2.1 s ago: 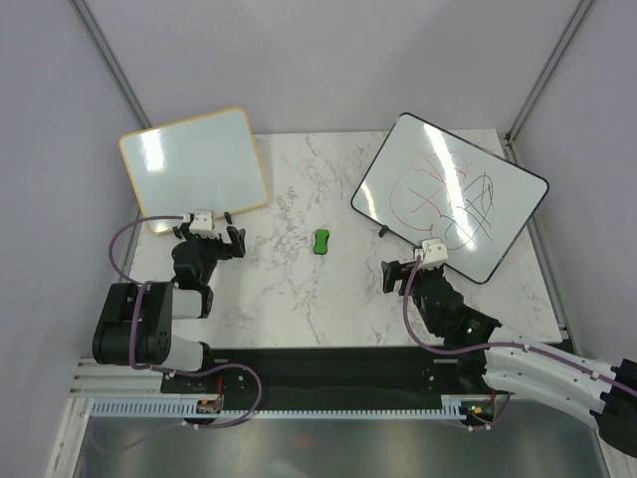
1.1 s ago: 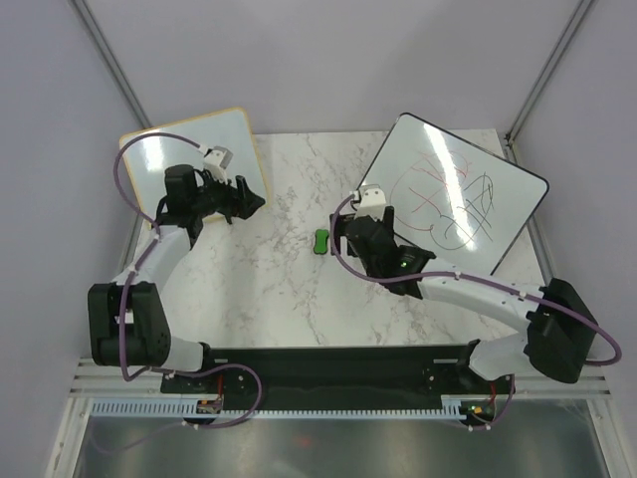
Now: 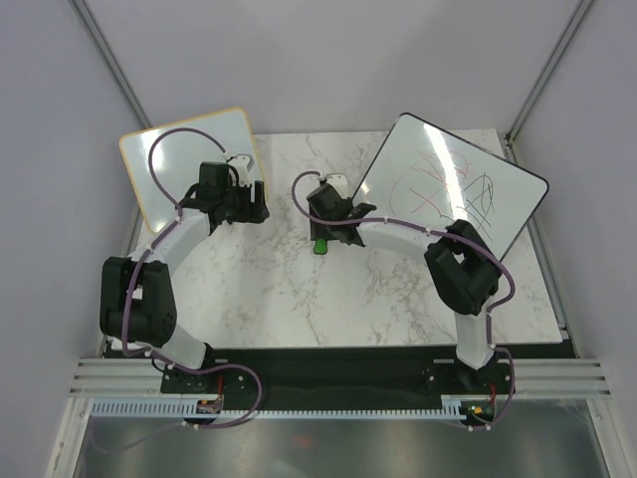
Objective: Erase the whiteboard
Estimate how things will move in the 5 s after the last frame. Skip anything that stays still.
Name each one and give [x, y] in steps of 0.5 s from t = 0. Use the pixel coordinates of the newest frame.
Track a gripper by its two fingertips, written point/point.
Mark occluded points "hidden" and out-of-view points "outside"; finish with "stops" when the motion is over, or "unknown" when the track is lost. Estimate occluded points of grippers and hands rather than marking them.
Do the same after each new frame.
green eraser: [321, 241] [322, 241] [322, 241] hidden hidden [415, 190] hidden hidden hidden hidden hidden
robot's left gripper: [247, 212]/[270, 214] [249, 212]/[272, 215] [251, 212]/[273, 215] [281, 191]/[295, 196] [347, 163]/[356, 170] [358, 182]/[363, 182] [365, 191]/[367, 191] stops
robot's right gripper: [317, 231]/[338, 229] [312, 240]/[330, 237] [320, 239]/[329, 238] [341, 222]/[350, 219] [413, 187]/[422, 186] [416, 198]/[426, 197] [436, 169]/[445, 169] [433, 158]/[442, 157] [423, 163]/[432, 161] [395, 172]/[403, 169] [467, 161]/[476, 161]

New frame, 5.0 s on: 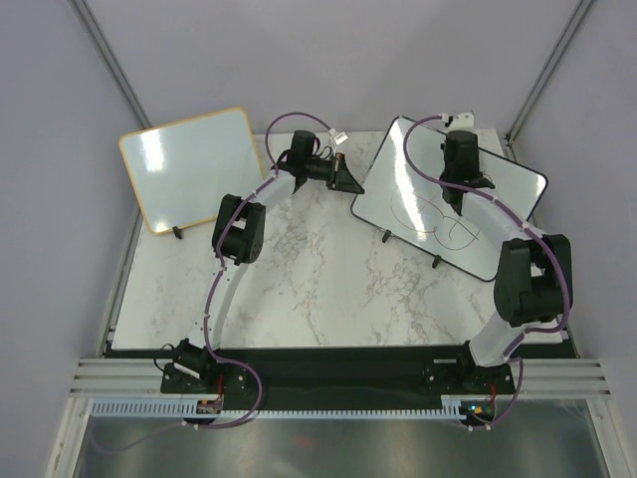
robot's right gripper: [465, 161]/[474, 161] [393, 147]/[401, 145] [480, 175]/[488, 177] [443, 172]/[452, 172] [457, 177]/[465, 178] [483, 186]/[491, 189] [440, 166]/[448, 167] [502, 190]/[510, 192] [454, 162]/[462, 163] [492, 166]/[501, 168] [453, 154]/[461, 155]

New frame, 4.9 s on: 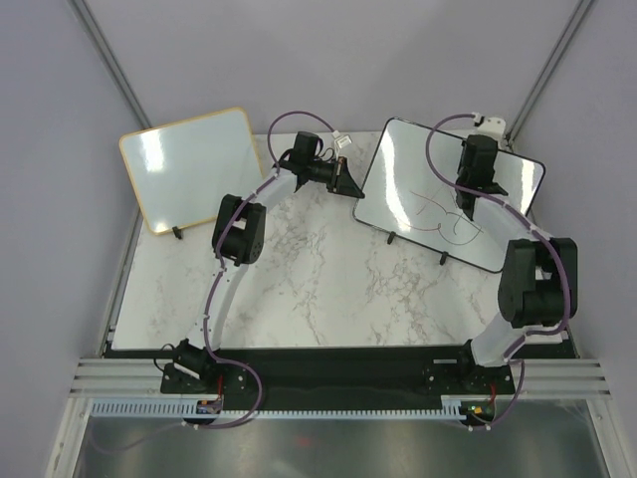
robot's right gripper: [476, 158]/[484, 160] [391, 181]/[398, 180] [471, 207]/[478, 211] [440, 198]/[448, 200] [449, 195]/[456, 197] [487, 195]/[495, 198] [412, 173]/[420, 174] [506, 219]/[513, 224] [460, 186]/[467, 190] [513, 217]/[519, 222] [481, 184]/[488, 188]

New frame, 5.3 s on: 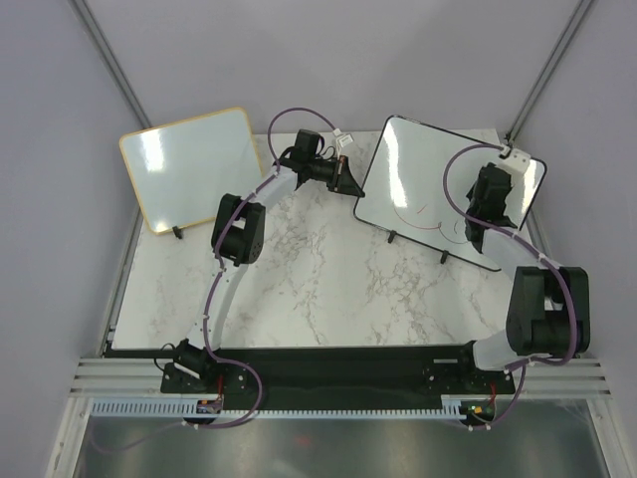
robot's right gripper: [486, 183]/[493, 187] [502, 227]/[508, 232] [446, 201]/[454, 204] [495, 232]/[500, 237] [447, 213]/[454, 216] [461, 225]/[467, 230] [470, 235]/[475, 241] [423, 204]/[430, 207] [411, 204]/[418, 206] [402, 193]/[410, 192] [399, 188]/[406, 186]

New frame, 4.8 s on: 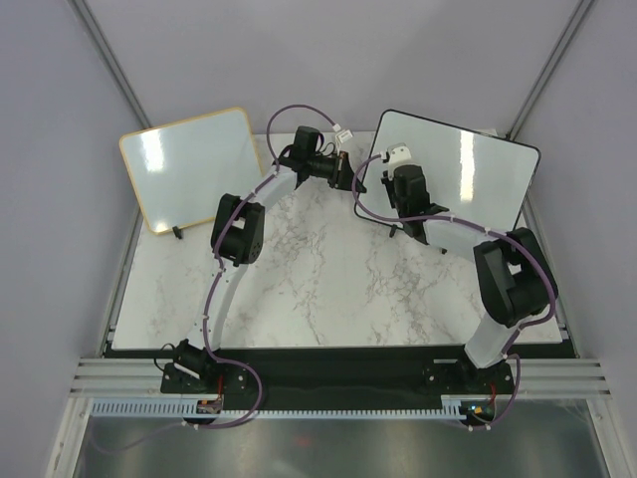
robot's right gripper: [397, 187]/[404, 185] [396, 190]/[403, 189] [395, 199]/[402, 197] [395, 202]/[402, 200] [401, 216]/[408, 216] [426, 221]/[433, 222] [399, 207]/[406, 208] [465, 210]/[470, 214] [470, 215]/[474, 220] [435, 209]/[439, 214] [483, 216]/[486, 222]

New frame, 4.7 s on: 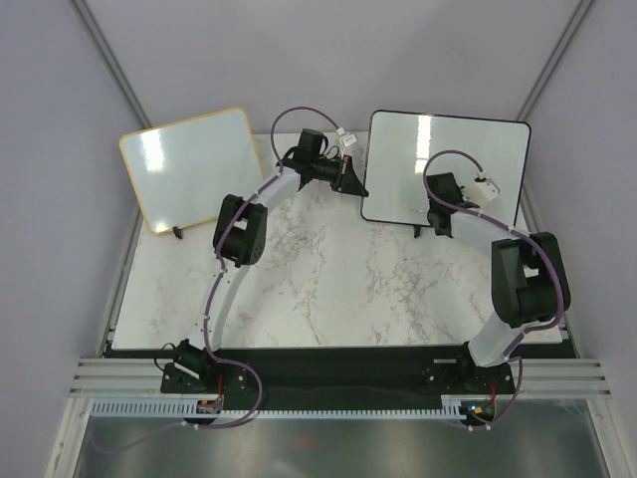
robot's right gripper: [449, 211]/[453, 217] [484, 216]/[488, 222] [408, 205]/[414, 209] [440, 206]/[445, 211] [460, 205]/[466, 209] [402, 197]/[408, 200] [431, 197]/[437, 201] [488, 201]/[494, 206] [503, 179]/[509, 183] [504, 205]/[509, 209] [498, 183]/[504, 187]

